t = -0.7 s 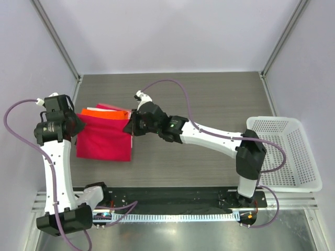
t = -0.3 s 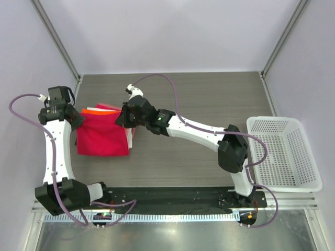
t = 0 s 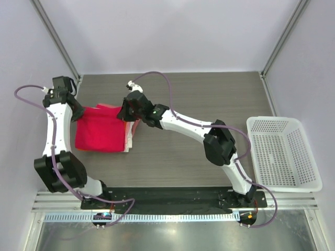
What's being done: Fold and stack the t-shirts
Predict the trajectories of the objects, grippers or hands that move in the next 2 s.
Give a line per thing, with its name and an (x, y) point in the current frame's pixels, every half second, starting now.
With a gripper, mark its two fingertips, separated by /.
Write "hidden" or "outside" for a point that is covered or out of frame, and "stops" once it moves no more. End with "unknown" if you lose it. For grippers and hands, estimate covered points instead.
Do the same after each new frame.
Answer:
robot's left gripper: (79, 118)/(79, 118) (78, 118)/(92, 106) (93, 111)/(106, 97) (144, 121)/(161, 117) (143, 137)/(160, 139)
robot's right gripper: (119, 116)/(119, 116) (123, 111)/(137, 111) (149, 111)/(163, 111) (195, 125)/(211, 125) (201, 138)/(217, 138)

